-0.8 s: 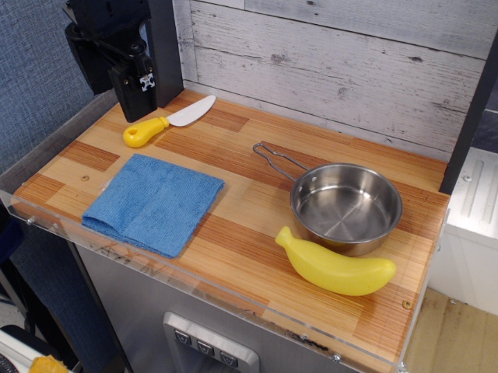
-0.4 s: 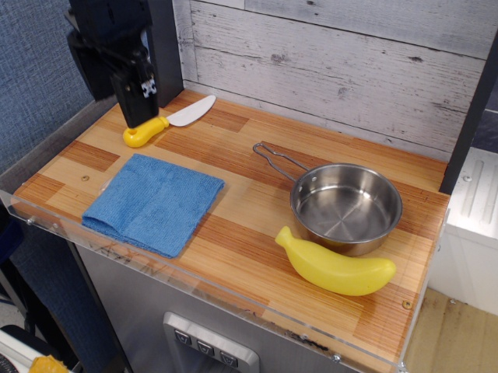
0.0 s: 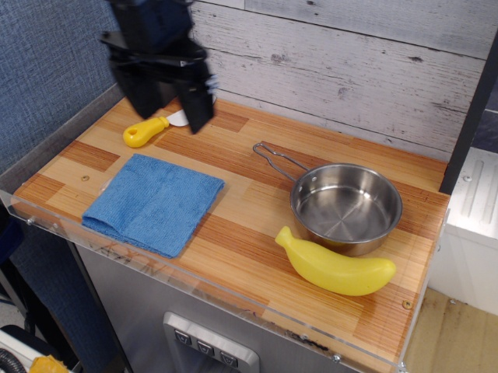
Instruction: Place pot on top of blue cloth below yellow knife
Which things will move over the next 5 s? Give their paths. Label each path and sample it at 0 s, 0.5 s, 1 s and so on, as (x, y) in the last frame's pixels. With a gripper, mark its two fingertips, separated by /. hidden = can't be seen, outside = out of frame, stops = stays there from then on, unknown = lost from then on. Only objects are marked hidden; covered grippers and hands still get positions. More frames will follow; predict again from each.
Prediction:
steel pot with wire handle: (344, 207) (344, 207) (341, 209) (333, 216) (342, 222) (350, 234) (336, 230) (276, 175) (216, 120) (168, 111) (161, 144)
yellow toy banana: (335, 267) (335, 267) (336, 273) (337, 288) (344, 296) (344, 304) (340, 309) stops
black robot gripper: (146, 118)/(198, 131) (197, 159)/(254, 167) (237, 198)/(296, 205) (263, 231)/(320, 244) (279, 233)/(312, 241) (291, 226)/(306, 234) (283, 210)/(297, 220) (232, 156)/(245, 165) (181, 102)/(194, 110) (139, 95)/(150, 104) (139, 129)/(149, 137)

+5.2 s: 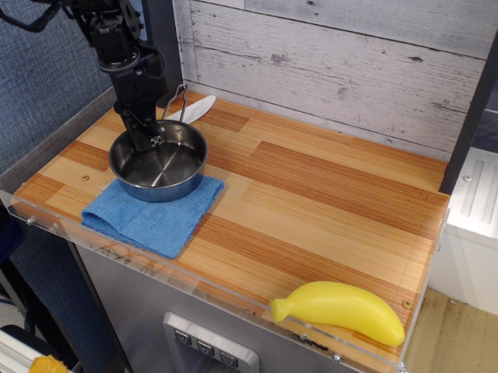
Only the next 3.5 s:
folded blue cloth: (153, 204) (153, 204) (153, 204) (157, 208) (160, 212) stops
yellow-handled toy knife: (168, 122) (167, 121) (164, 117) (163, 115) stops
black robot gripper: (139, 142)/(149, 150) (139, 144)/(149, 152) (138, 152)/(148, 160) (138, 135)/(149, 144) (138, 119)/(151, 128) (139, 94)/(152, 103) (141, 65)/(152, 74) (142, 42)/(153, 50)

